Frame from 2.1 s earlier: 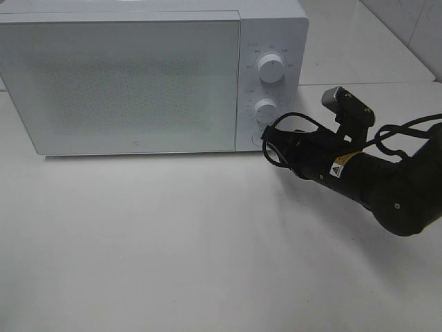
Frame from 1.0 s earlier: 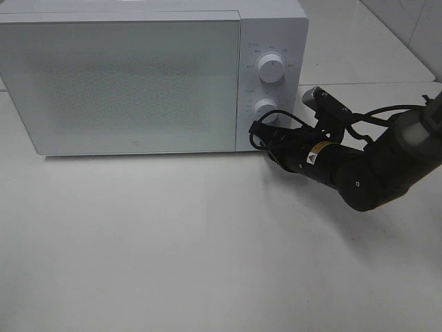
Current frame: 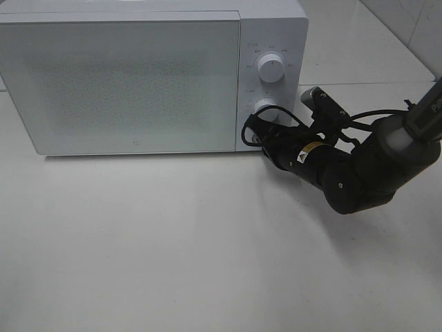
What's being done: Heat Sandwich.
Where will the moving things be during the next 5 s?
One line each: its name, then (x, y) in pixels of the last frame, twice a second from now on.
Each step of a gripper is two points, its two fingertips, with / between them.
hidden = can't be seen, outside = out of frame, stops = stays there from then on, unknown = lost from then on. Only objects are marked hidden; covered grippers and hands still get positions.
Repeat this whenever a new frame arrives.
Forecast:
white microwave door: (126, 87) (126, 87) (104, 119) (76, 146) (44, 171) (38, 176) stops
black robot gripper: (254, 129)/(256, 134) (254, 131)/(256, 136) (254, 131)/(255, 136) (254, 131)/(255, 136) (254, 131)/(255, 136) (259, 131)/(260, 136) (265, 131)/(266, 136) (273, 131)/(274, 136) (294, 127)/(294, 133) (313, 127)/(311, 133) (330, 139)/(327, 155)

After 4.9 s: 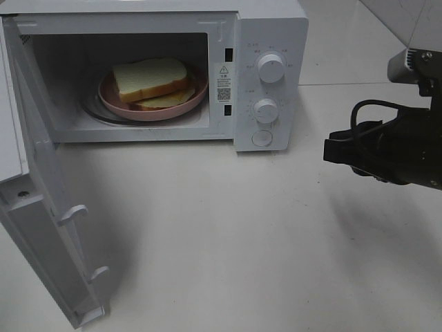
black robot gripper: (330, 138)/(326, 155) (327, 142)/(333, 153) (302, 145)/(313, 150) (276, 147)/(294, 148) (244, 151)/(263, 147) (200, 155)/(217, 151) (172, 151)/(189, 147) (161, 150)/(178, 145) (159, 140)/(175, 136) (158, 131)/(172, 128) (157, 127)/(171, 124)

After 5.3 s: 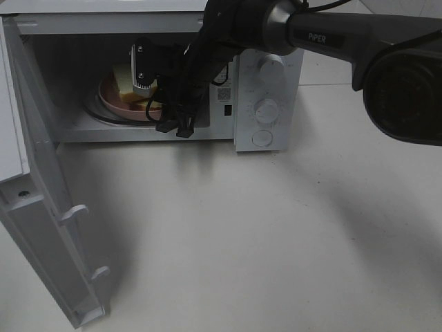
pink plate with sandwich: (153, 91) (153, 91) (153, 91) (153, 91) (153, 92) (151, 96) (150, 98) (148, 102) (144, 95) (137, 97) (122, 119)
black robot gripper: (157, 127)/(171, 124) (156, 125)/(169, 124) (162, 107)/(156, 135) (160, 109)/(158, 127) (159, 113)/(159, 122) (158, 117)/(157, 126) (155, 119)/(154, 129) (152, 122)/(151, 132) (149, 117)/(148, 129) (155, 121)/(153, 132) (147, 140)/(147, 152)

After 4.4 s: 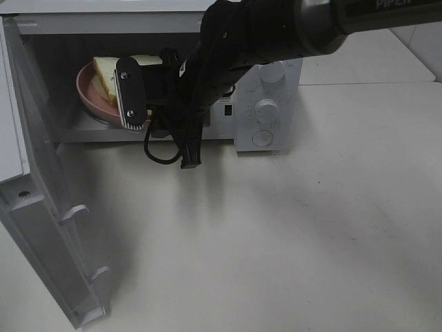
pink plate with sandwich: (139, 93) (125, 114) (120, 128) (142, 137) (181, 156) (209, 170) (231, 185) (253, 190) (321, 165) (396, 151) (441, 161)
black robot gripper: (156, 117)/(155, 128) (148, 136)/(149, 148) (149, 149)/(151, 161) (175, 159)/(177, 171) (222, 178)/(224, 190) (260, 194)/(262, 206) (288, 211)/(290, 223) (305, 217)/(307, 229) (362, 191)/(363, 202) outside outside

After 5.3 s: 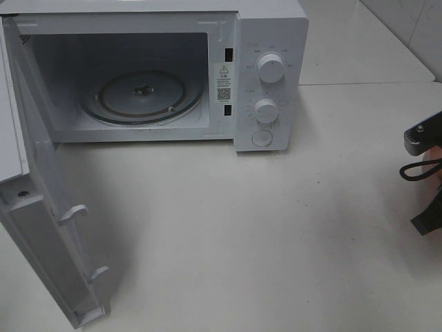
pink plate with sandwich: (441, 187) (441, 204) stops
black robot gripper: outside (432, 200)/(428, 218) (417, 182)/(421, 206) (410, 142)/(420, 156) outside outside outside outside outside outside outside

